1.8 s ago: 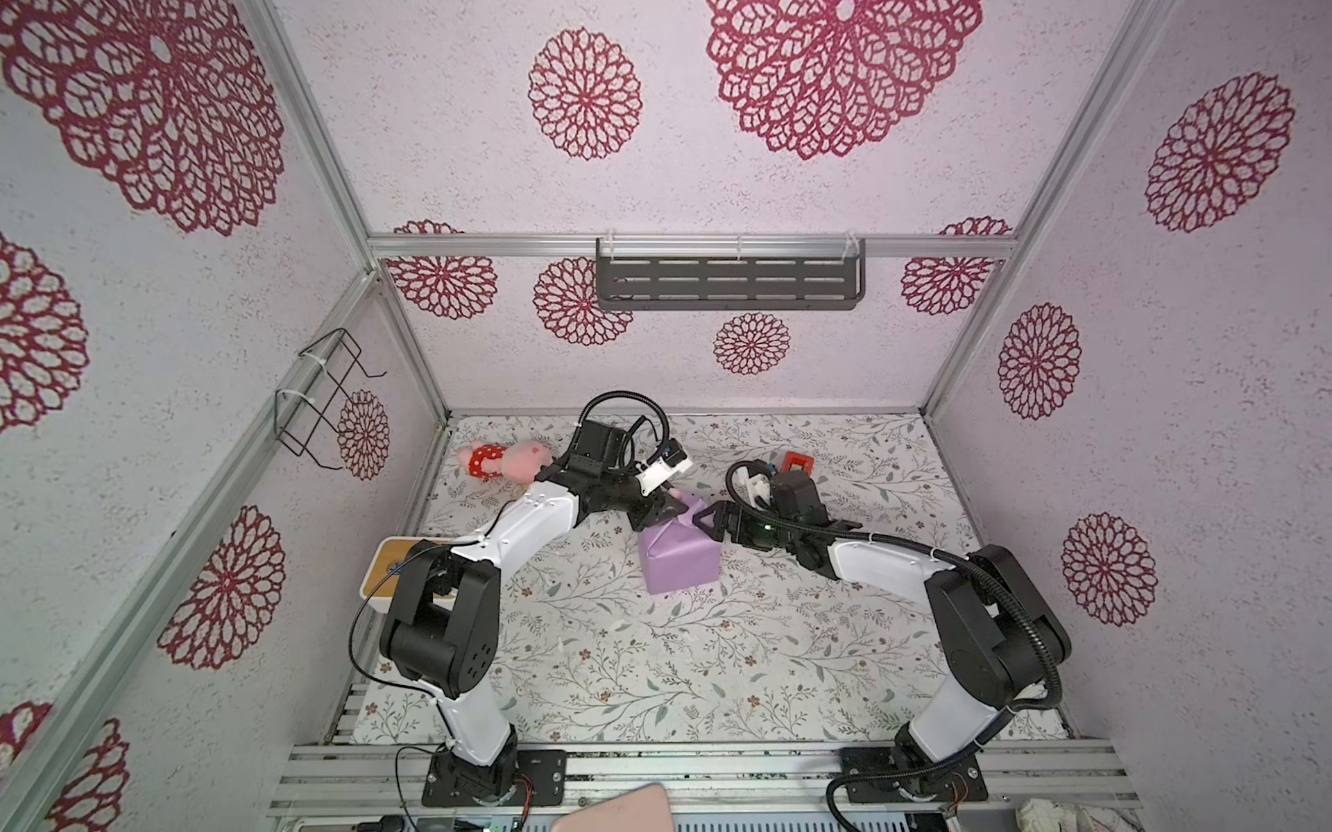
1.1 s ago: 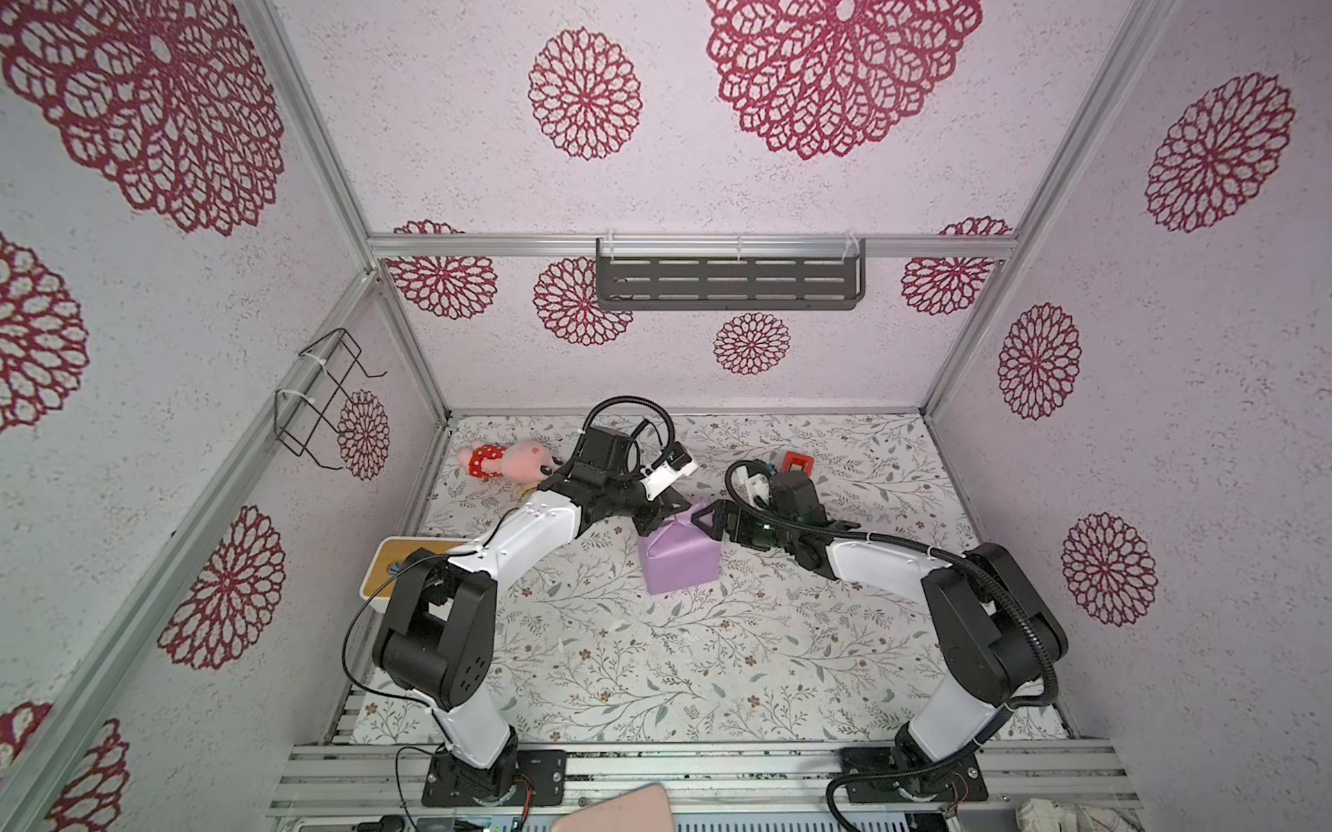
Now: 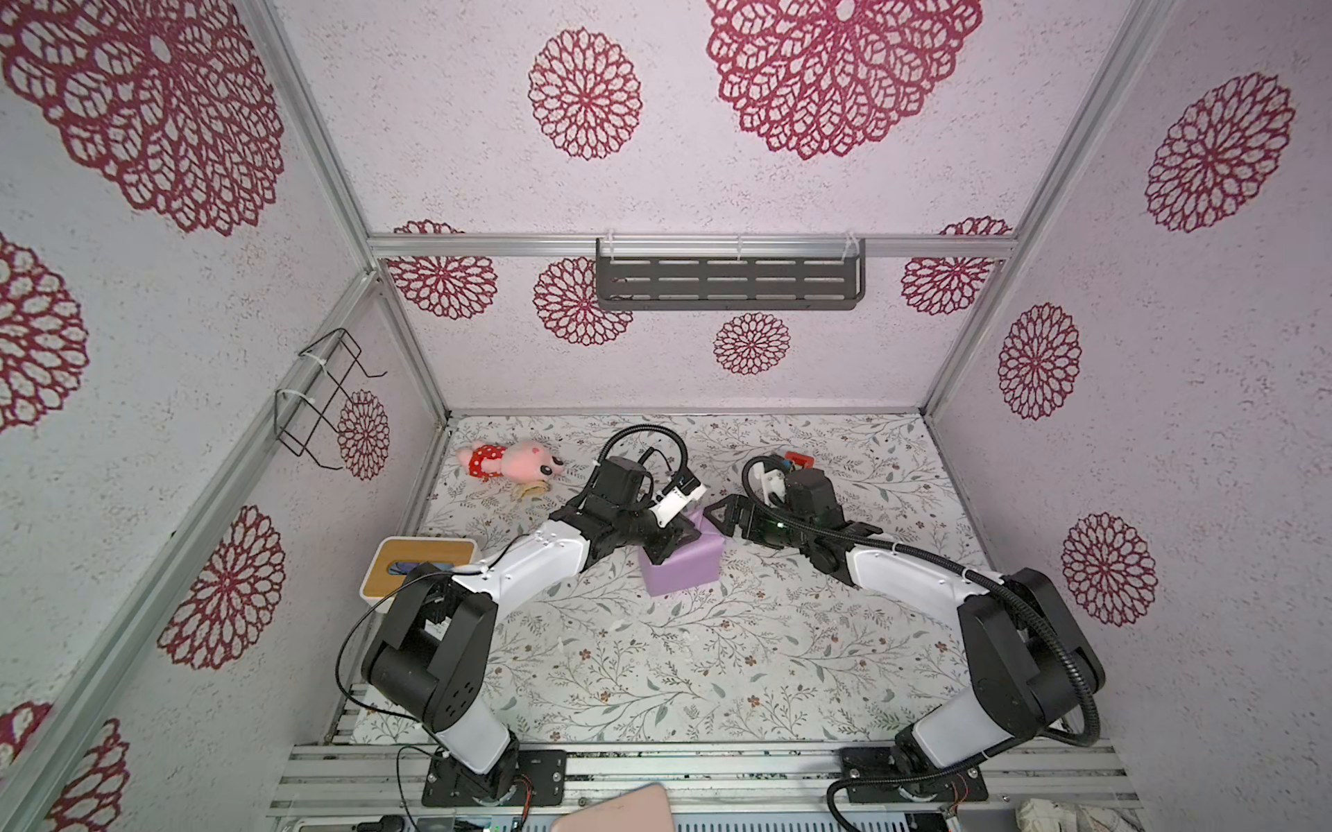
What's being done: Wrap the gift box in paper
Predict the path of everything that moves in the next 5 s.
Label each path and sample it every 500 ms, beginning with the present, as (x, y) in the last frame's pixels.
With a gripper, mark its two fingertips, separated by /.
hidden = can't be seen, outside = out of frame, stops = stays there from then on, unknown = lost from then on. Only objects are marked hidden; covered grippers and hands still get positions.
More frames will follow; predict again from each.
robot's left gripper: (694, 528)/(700, 537) (693, 534)/(703, 550) (623, 513)/(668, 518) (628, 529)/(671, 526) stops
robot's right gripper: (704, 512)/(738, 522) (694, 522)/(726, 534) (693, 525)/(724, 537) (692, 526)/(721, 540) (688, 536)/(716, 551) (684, 541)/(711, 556) (737, 501)/(761, 520) (789, 472)/(807, 487) (786, 487)/(800, 499) (784, 489)/(791, 497) (784, 488)/(785, 490)

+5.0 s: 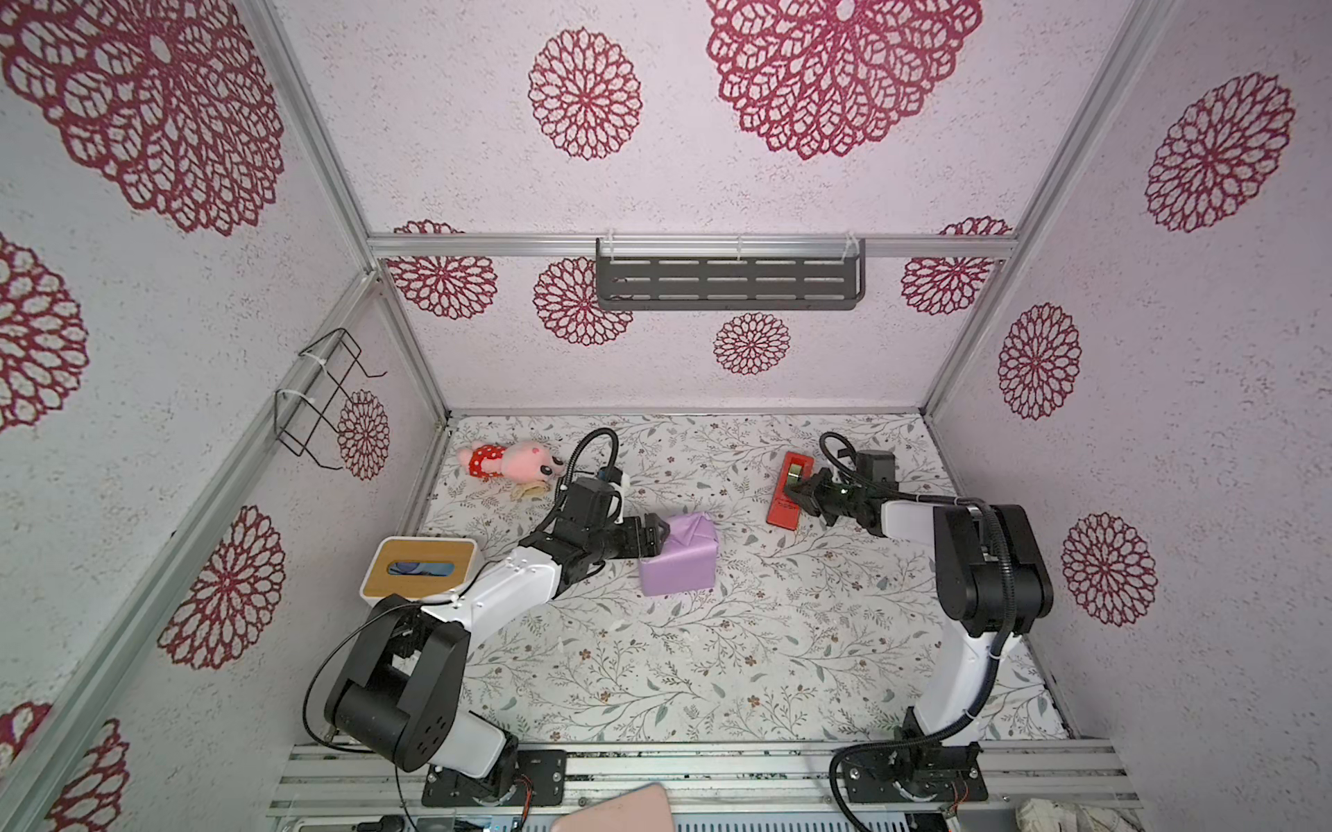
robot's right gripper: (784, 488)/(785, 490) (784, 474)/(784, 476) (779, 504)/(779, 505) (781, 526)/(782, 528) (789, 522)/(790, 524) (800, 535)/(802, 536) (758, 519)/(760, 519) (678, 536)/(680, 535) stops

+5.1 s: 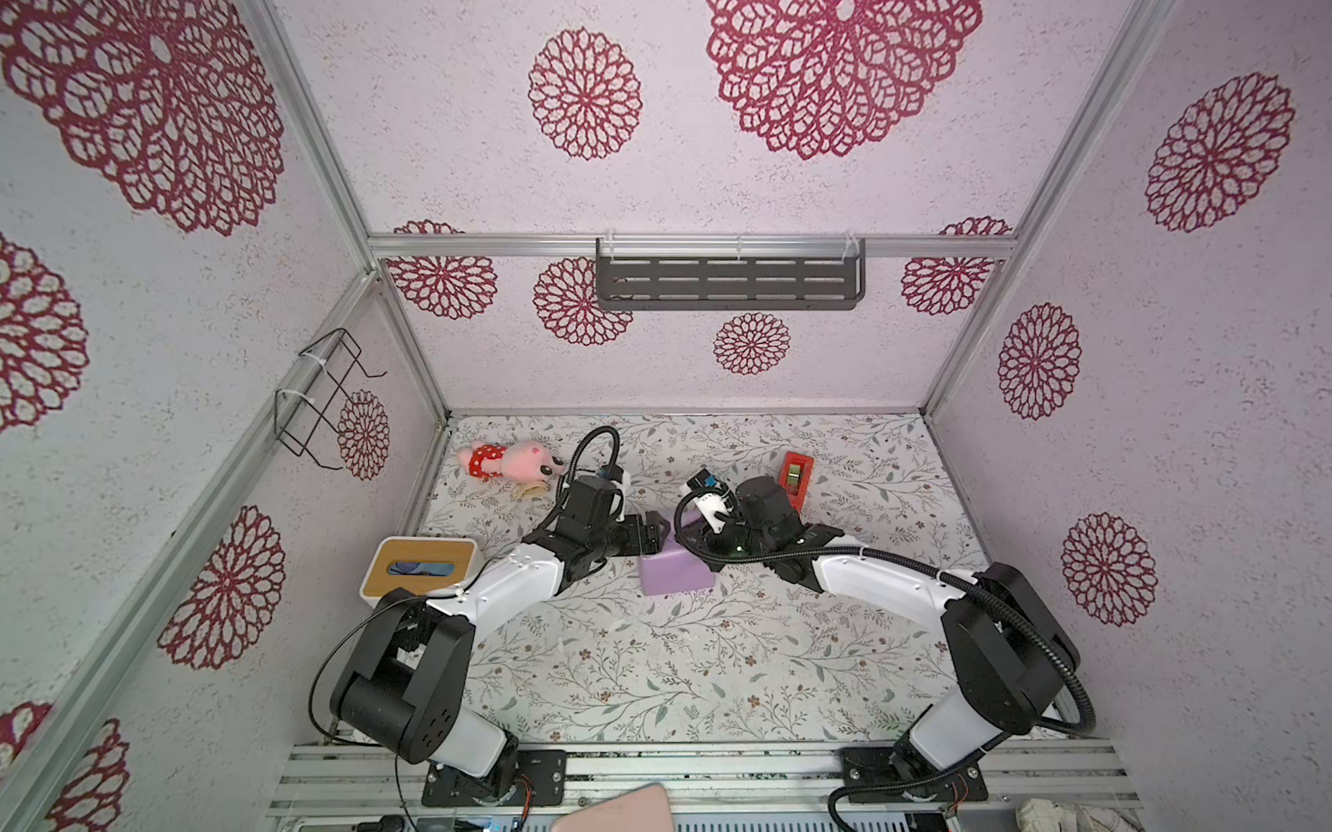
purple wrapped gift box: (679, 551) (679, 551) (679, 551) (679, 551) (679, 551) (679, 551) (679, 551) (674, 551) (669, 551) (663, 516) (662, 507)
robot's left gripper: (627, 531)/(668, 528) (627, 530)/(668, 528) (628, 530)/(669, 528) (628, 530)/(669, 528) (628, 530)/(669, 528) (628, 530)/(669, 528) (628, 530)/(669, 528) (628, 529)/(669, 527) (607, 488)/(654, 484) (555, 513)/(604, 500) (454, 534)/(509, 512)
robot's right gripper: (679, 540)/(688, 532) (679, 539)/(695, 524) (671, 538)/(705, 514) (682, 530)/(708, 518) (667, 525)/(682, 524) (677, 523)/(691, 523) (675, 529)/(689, 527) (683, 547)/(695, 545) (669, 579)/(678, 574) (667, 506)/(677, 504) (842, 514)/(901, 524)

